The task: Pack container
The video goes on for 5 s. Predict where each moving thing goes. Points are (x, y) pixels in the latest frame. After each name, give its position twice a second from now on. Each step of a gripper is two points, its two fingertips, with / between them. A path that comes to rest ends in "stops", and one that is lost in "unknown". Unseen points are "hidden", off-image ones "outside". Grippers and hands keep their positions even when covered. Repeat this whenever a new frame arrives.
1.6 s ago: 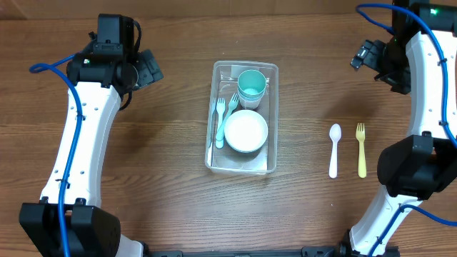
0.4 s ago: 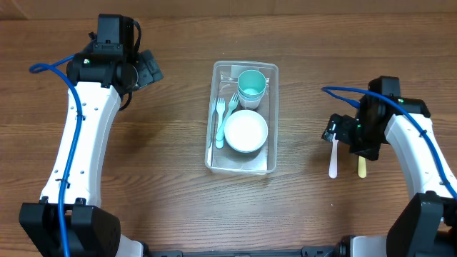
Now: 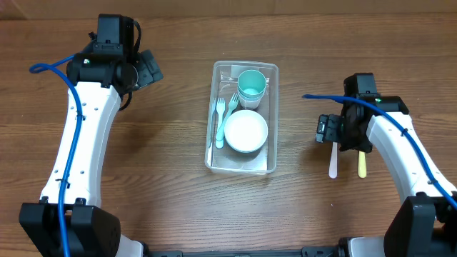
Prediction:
white plastic spoon: (334, 150) (334, 150) (334, 150) (332, 139) (328, 126) (303, 124) (263, 130) (223, 137) (215, 138) stops
robot's right gripper: (320, 137)/(351, 143) (316, 142)/(347, 149) (319, 143)/(343, 149) (330, 147)/(335, 148) (335, 137)/(338, 137) (268, 104)/(270, 104) (223, 114)/(225, 114) (205, 115)/(240, 112) (368, 103)/(408, 127) (379, 132)/(416, 154) (366, 135)/(402, 153)

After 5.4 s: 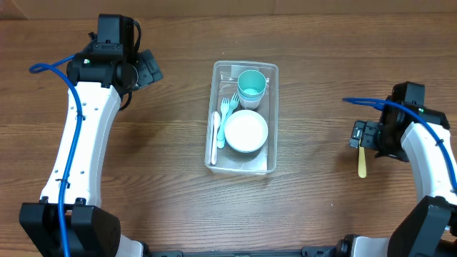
yellow plastic fork: (361, 150) (361, 150) (361, 150) (361, 150) (360, 147) (358, 129) (313, 123) (257, 120) (225, 136) (226, 142) (226, 142)
robot's right gripper: (354, 142)/(390, 151) (346, 149)/(379, 155) (346, 147)/(376, 153) (349, 150)/(367, 154) (358, 152)/(361, 153) (358, 136)/(359, 137) (288, 112)/(288, 112) (227, 116)/(227, 116) (208, 123)/(240, 118) (333, 58)/(372, 73) (339, 57)/(377, 73)

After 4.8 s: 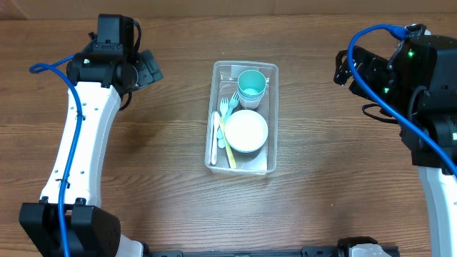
robot's left gripper: (114, 87)/(149, 70) (114, 87)/(149, 70) (114, 87)/(149, 70) (114, 87)/(149, 70) (114, 87)/(149, 70) (114, 87)/(149, 70) (114, 87)/(149, 70) (104, 82)/(142, 62) (13, 184)/(64, 155) (49, 216)/(92, 194) (87, 147)/(124, 138)
robot's right gripper: (339, 57)/(377, 73) (341, 58)/(380, 75) (379, 140)/(424, 138) (338, 137)/(375, 134) (325, 142)/(361, 140) (322, 145)/(358, 142) stops

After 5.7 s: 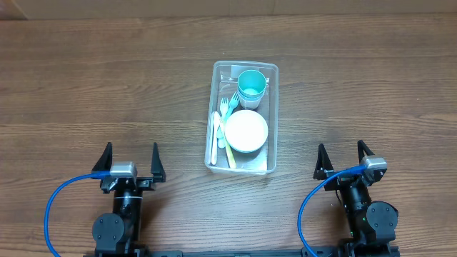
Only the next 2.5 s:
robot's left gripper: (112, 144)/(154, 144) (106, 147)/(148, 145) (112, 153)/(151, 151) stops

